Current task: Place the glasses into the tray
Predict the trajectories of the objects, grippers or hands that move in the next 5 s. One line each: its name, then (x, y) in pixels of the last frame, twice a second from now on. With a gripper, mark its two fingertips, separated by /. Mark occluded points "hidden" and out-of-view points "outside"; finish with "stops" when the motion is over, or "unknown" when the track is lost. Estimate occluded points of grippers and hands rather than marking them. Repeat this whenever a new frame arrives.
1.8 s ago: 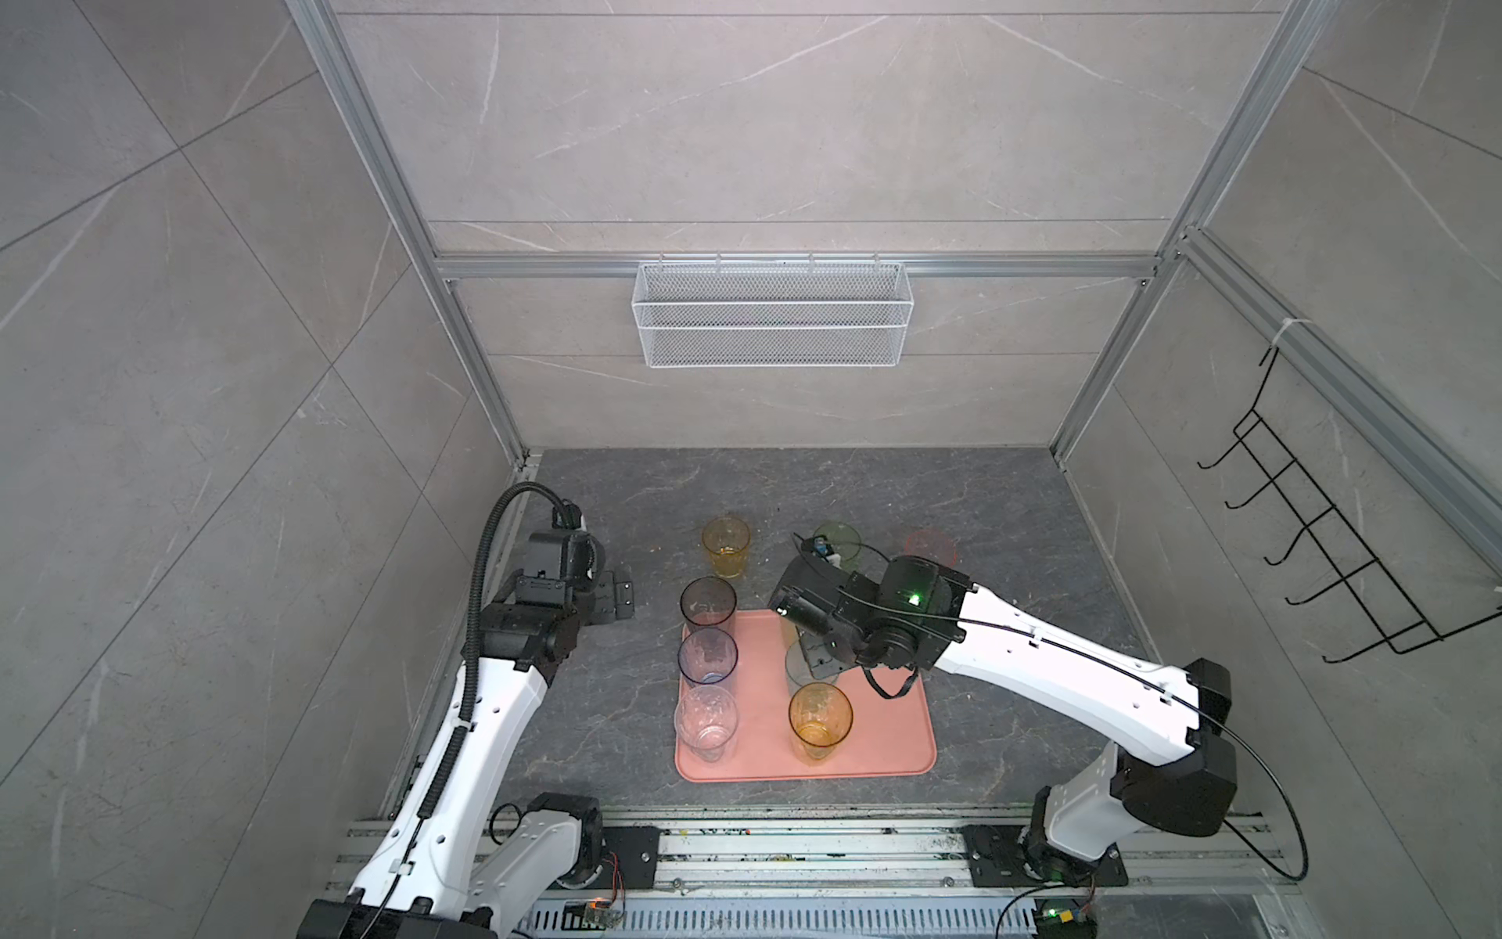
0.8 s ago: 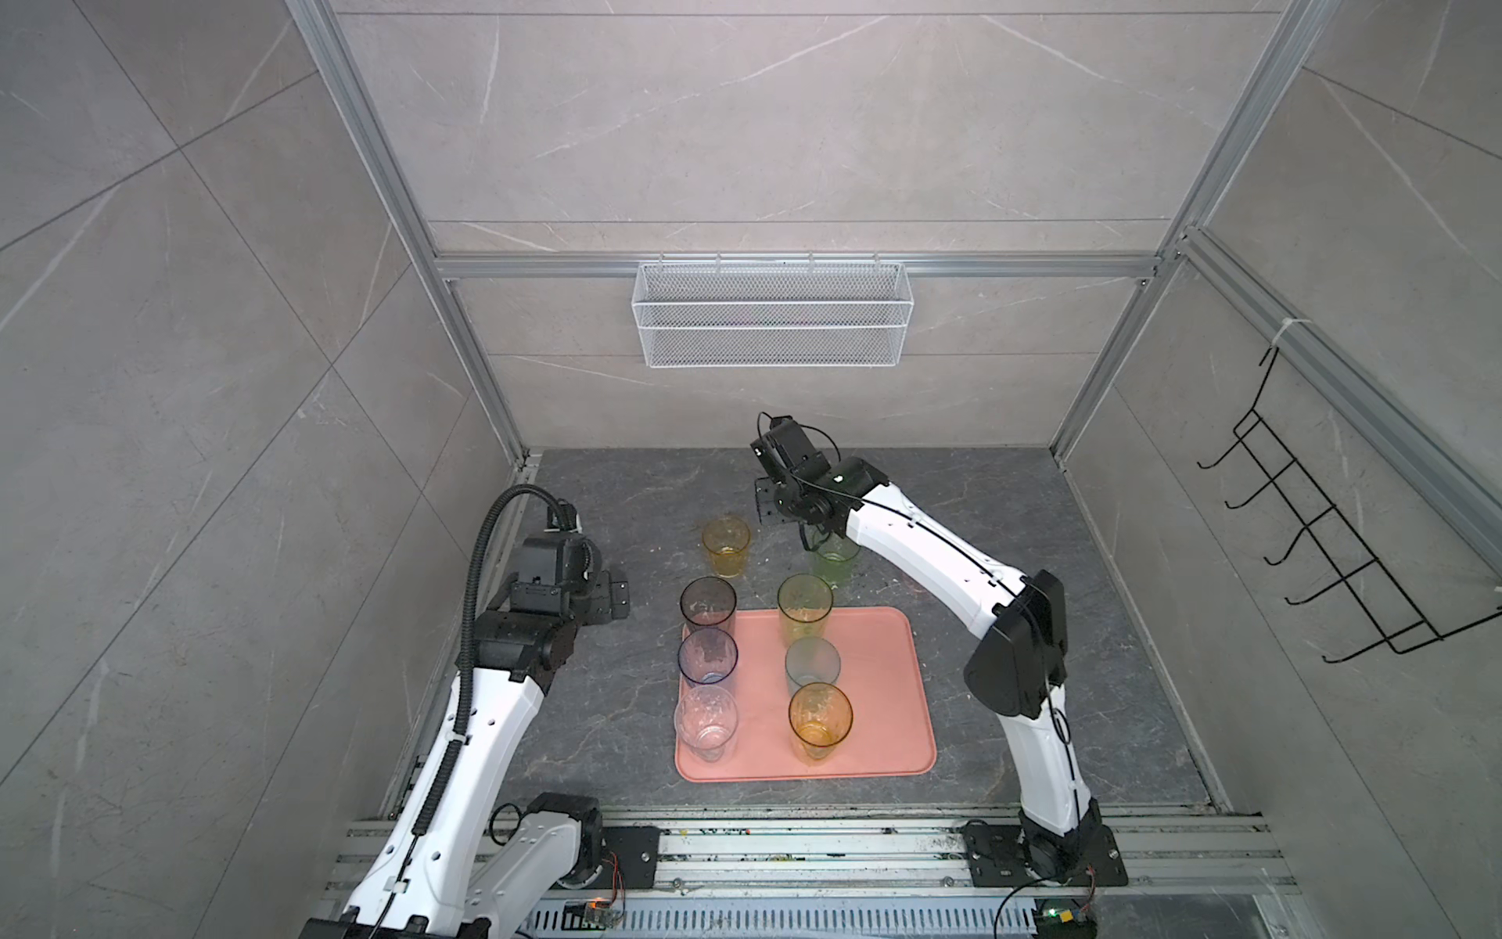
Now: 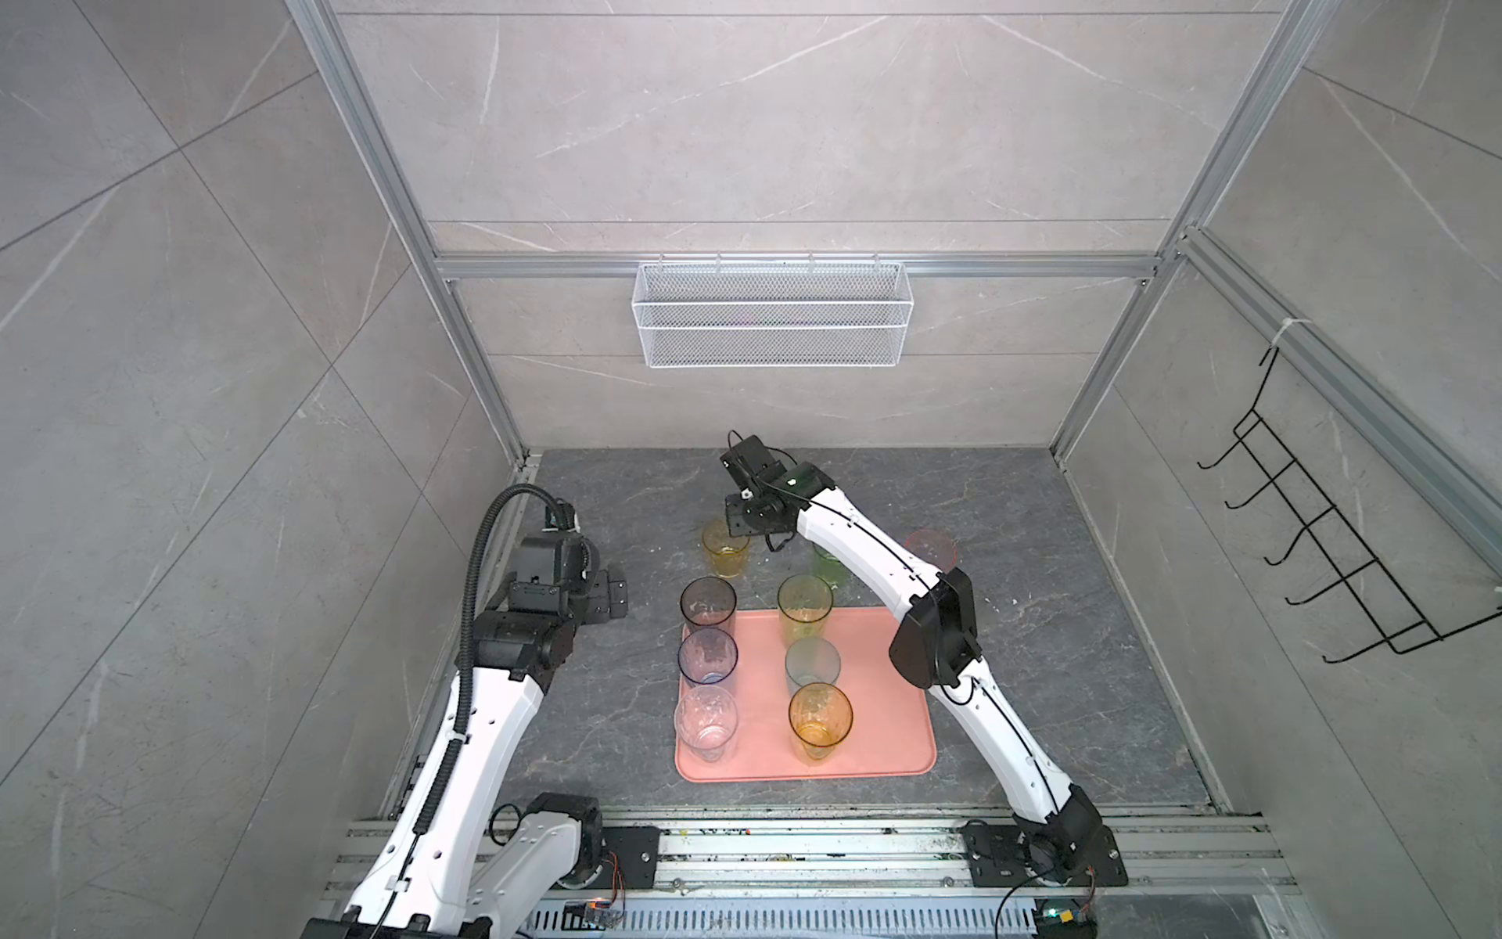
short amber glass: (728, 547) (725, 547) (725, 547) (721, 536) (727, 529) (752, 493) (813, 505) (878, 521) (888, 569) (889, 593) (887, 609)
right gripper: (732, 531)/(749, 533) (732, 542)/(749, 545) (735, 542)/(744, 545) (735, 542)/(744, 545) (739, 538)/(748, 540) (763, 505)/(773, 507) (825, 518)/(834, 521) (889, 535)/(899, 538) (899, 576)/(908, 579) (898, 599)/(908, 601) (896, 611)/(906, 613)

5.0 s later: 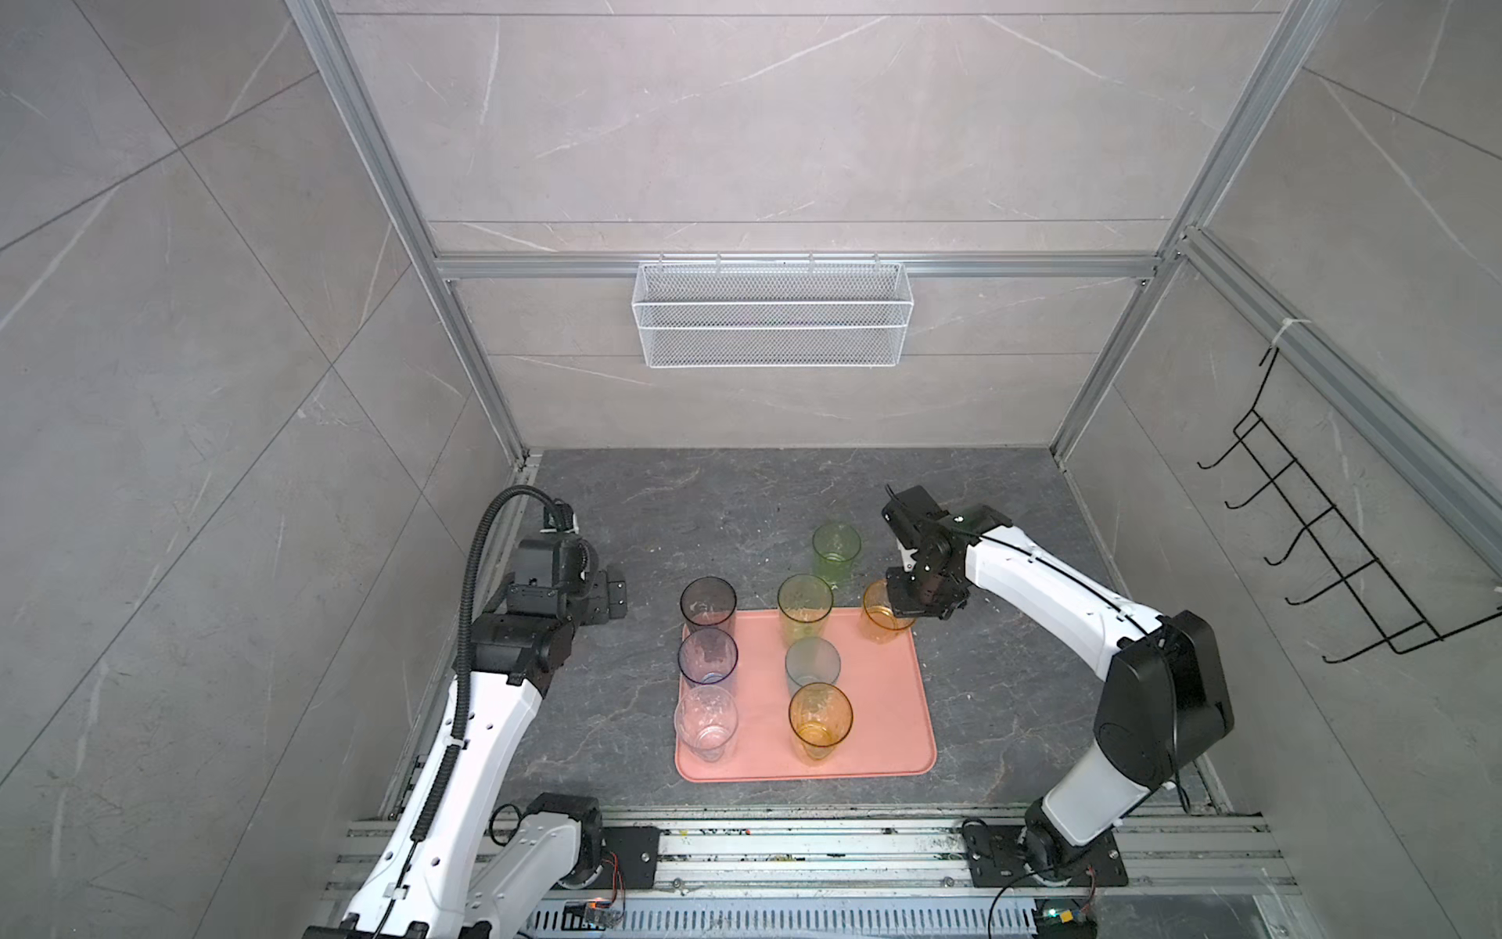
right gripper: (897, 610)/(906, 613) (895, 616)/(904, 618) (892, 619)/(902, 621) (890, 620)/(904, 622) (893, 594)/(909, 599) (890, 559)/(907, 563) (871, 533)/(887, 538) (854, 535)/(870, 540) (843, 541)/(859, 546) (834, 542)/(850, 547) (827, 542)/(839, 546)

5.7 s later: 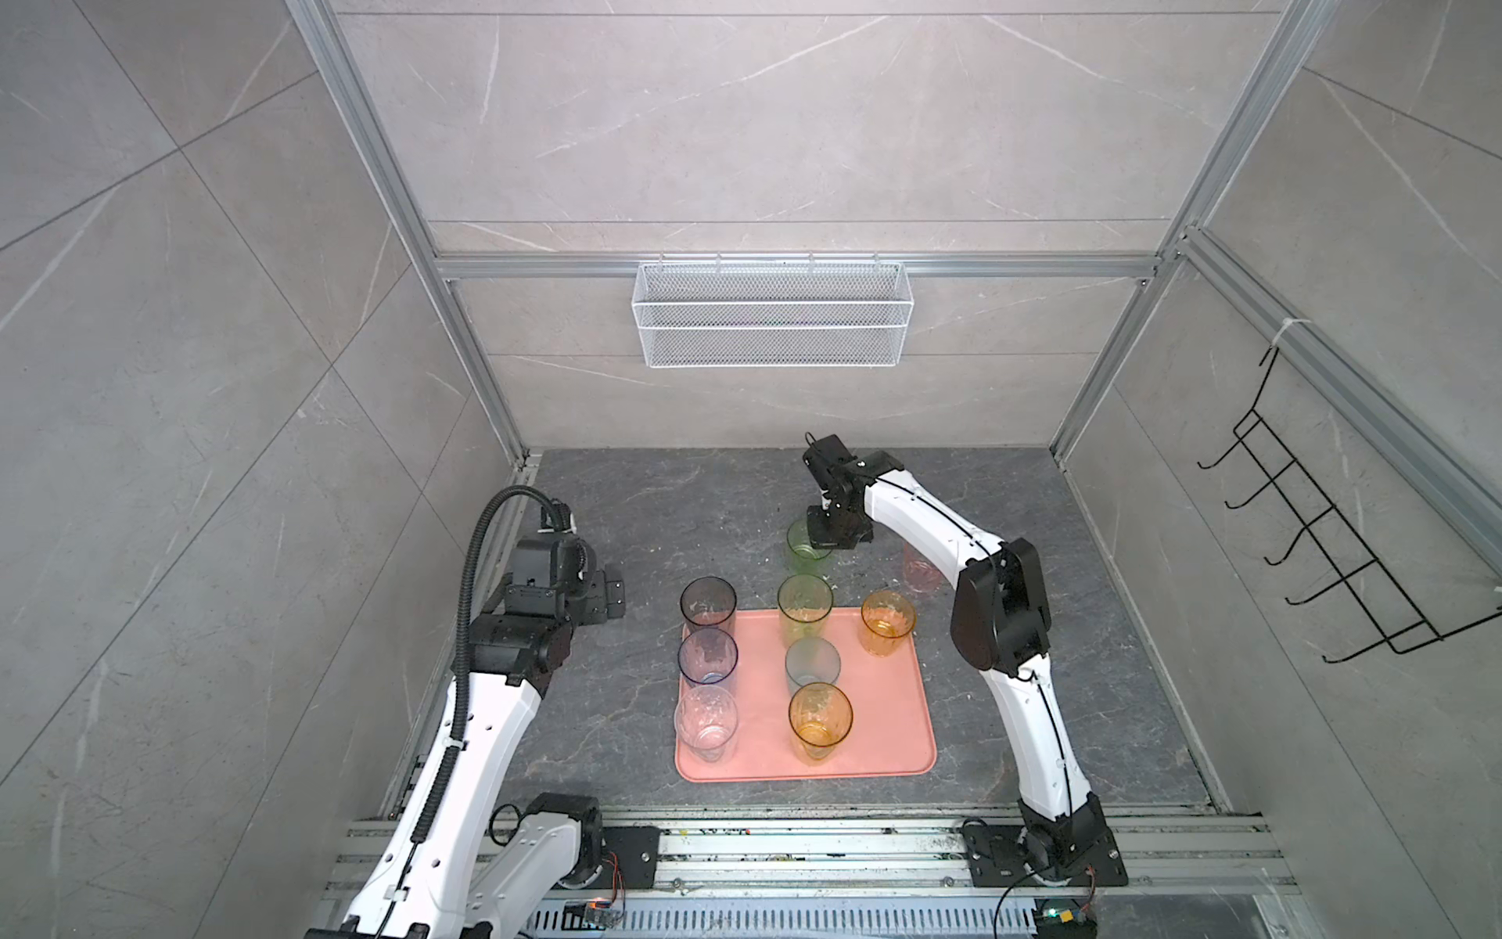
short green glass: (810, 545) (810, 540) (819, 526) (841, 511) (866, 524) (893, 552) (910, 598) (912, 643) (906, 664) stops
right gripper: (817, 542)/(826, 545) (817, 539)/(826, 541) (826, 528)/(836, 531) (849, 516)/(859, 519) (876, 531)/(886, 534) (909, 559)/(919, 562) (929, 603)/(938, 606) (930, 647)/(940, 649) (922, 667)/(931, 670) (915, 672)/(924, 675) (910, 674)/(919, 676)

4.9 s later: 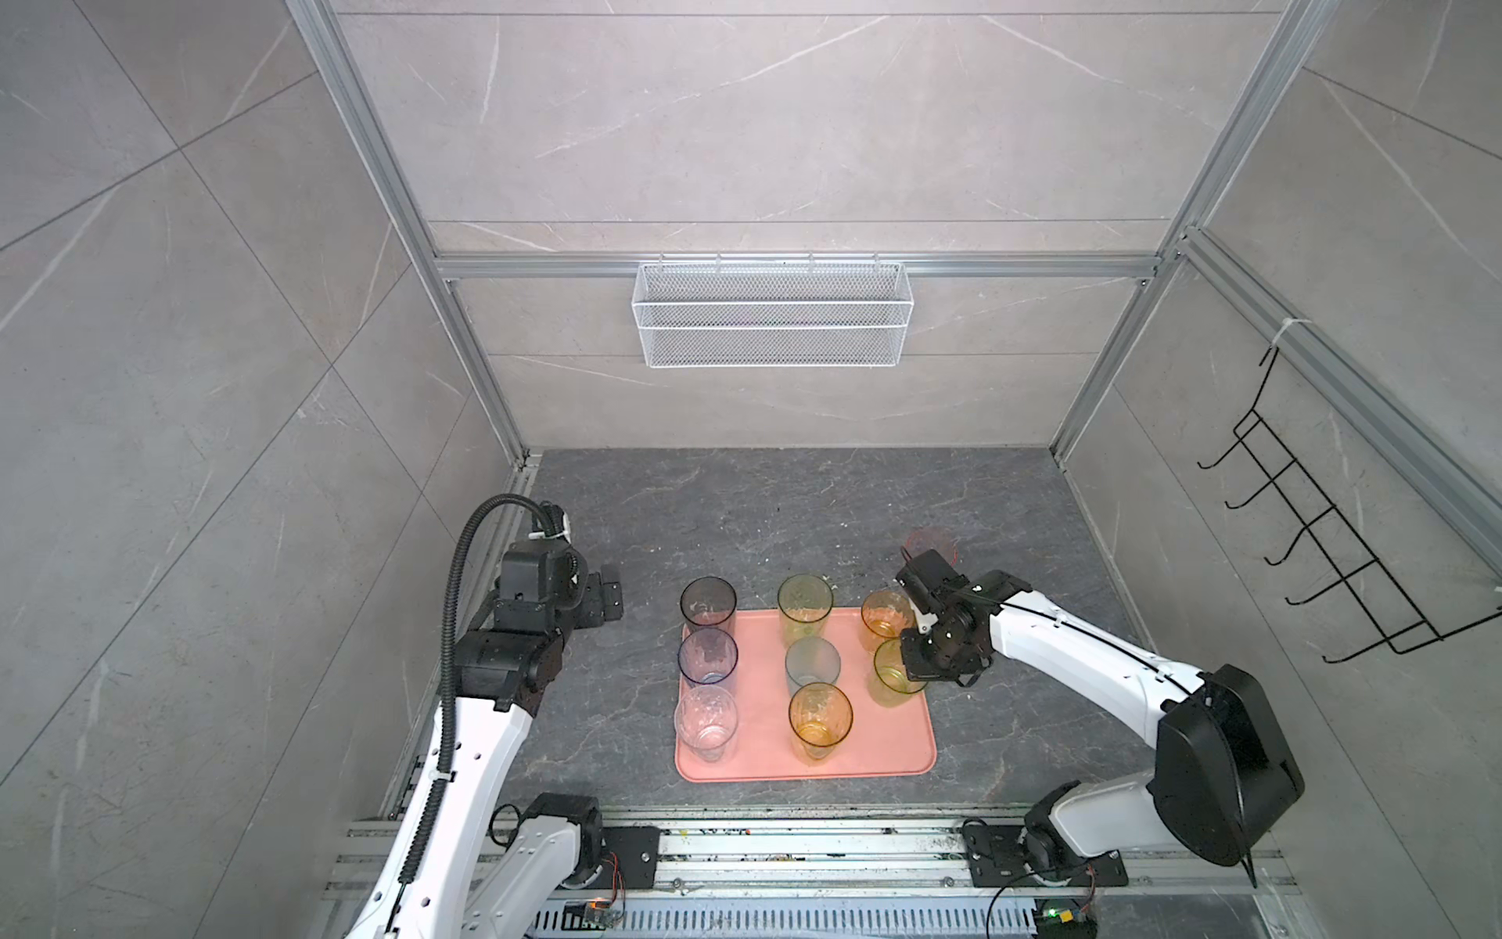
right gripper: (911, 674)/(920, 676) (906, 672)/(917, 675) (902, 667)/(916, 672) (904, 653)/(921, 658) (918, 624)/(934, 629) (921, 589)/(937, 594) (929, 556)/(946, 563) stops

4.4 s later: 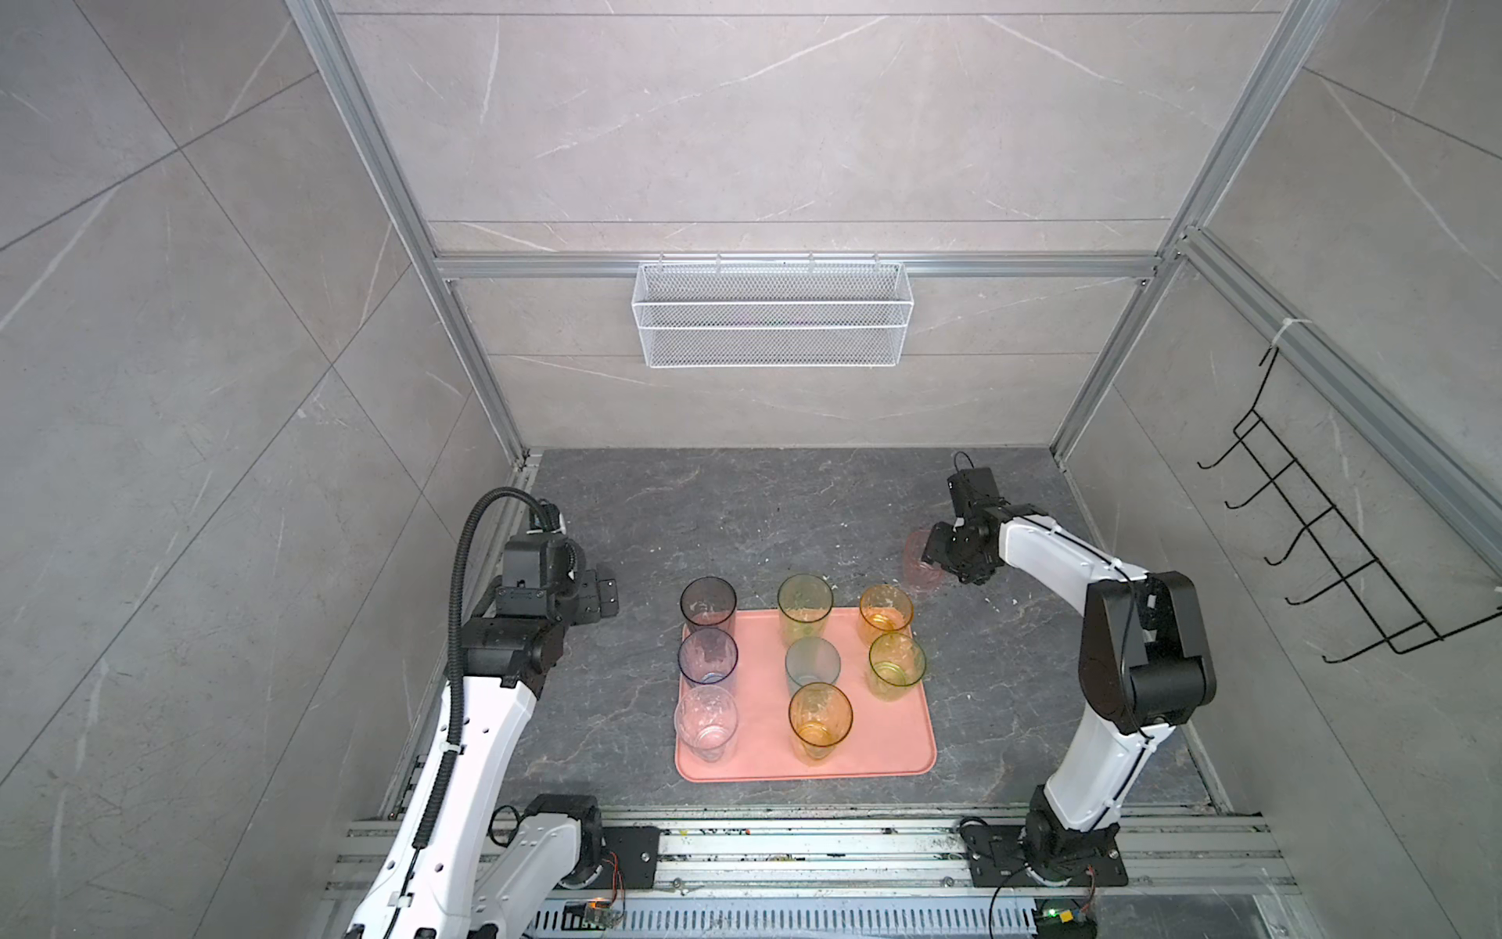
short pink glass: (927, 559) (924, 559) (923, 555) (924, 547) (930, 545) (945, 554) (958, 578) (948, 617) (950, 664) (918, 714) (910, 723)
right gripper: (925, 559)/(941, 566) (926, 559)/(938, 564) (928, 557)/(937, 562) (930, 552)/(940, 557) (938, 551)/(947, 556) (955, 559)/(965, 563) (974, 586)/(983, 590) (972, 627)/(981, 631) (974, 678)/(983, 683) (929, 723)/(939, 728) (919, 731)/(928, 735)

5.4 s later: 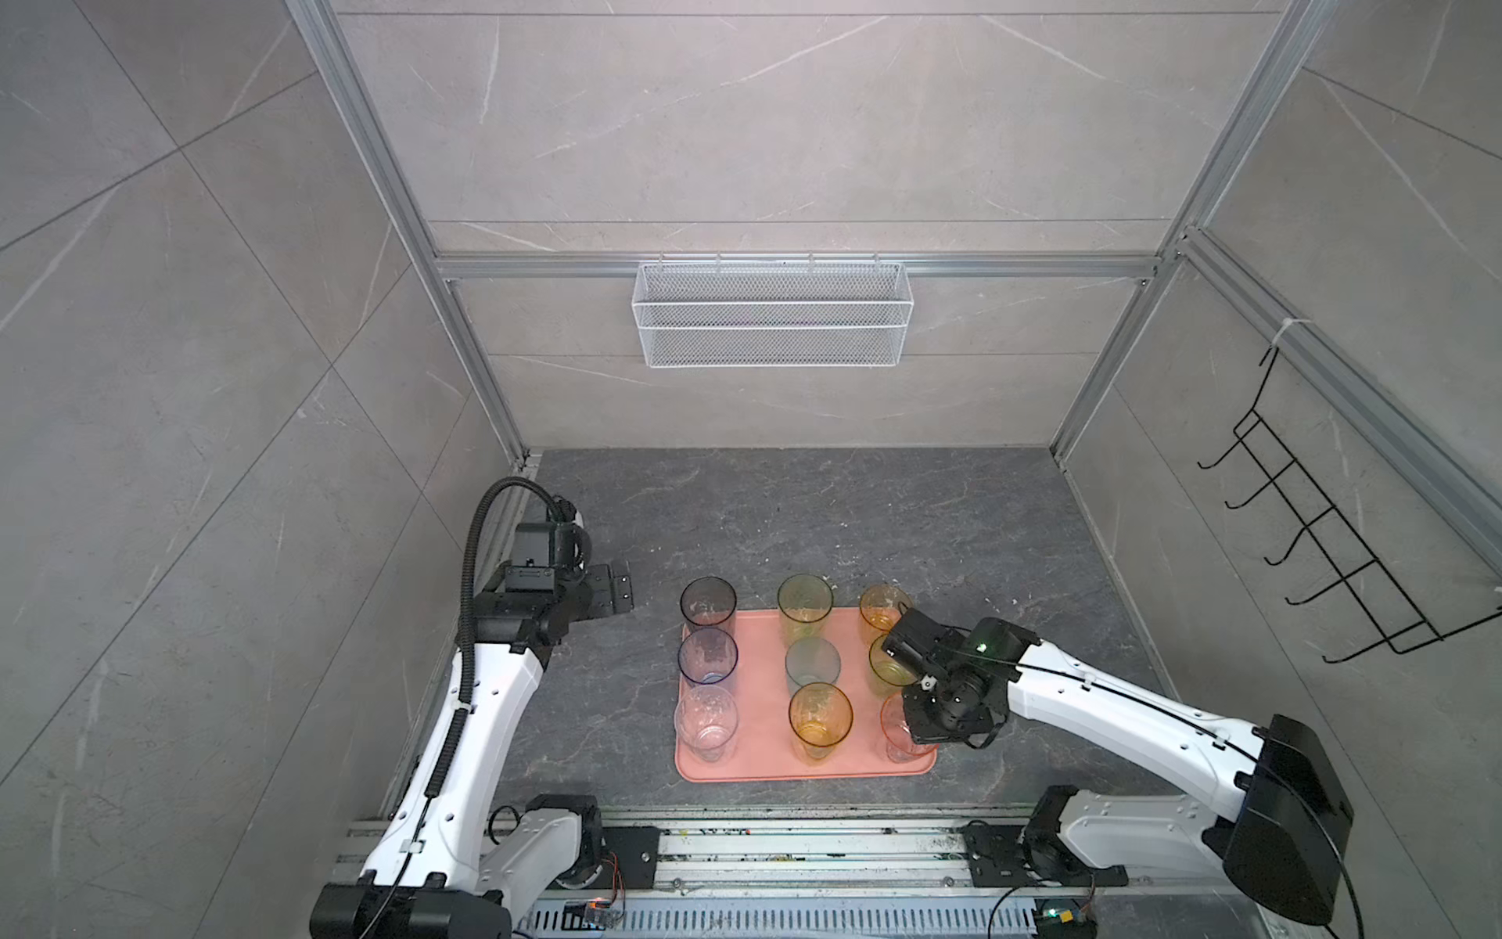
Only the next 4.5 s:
left gripper: (629, 577)/(629, 608) (629, 577)/(629, 608) (629, 577)/(629, 608) (629, 577)/(629, 608) (629, 564)/(631, 593) (616, 567)/(622, 594) (601, 575)/(610, 601) (519, 626)/(549, 623) (526, 620)/(582, 615) (540, 610)/(622, 606)
right gripper: (913, 732)/(922, 737) (908, 735)/(918, 737) (904, 737)/(916, 739) (904, 733)/(919, 738) (926, 689)/(944, 694) (943, 625)/(963, 633) (958, 559)/(979, 570) (951, 572)/(1038, 575) (947, 586)/(1040, 589) (943, 601)/(1037, 603)

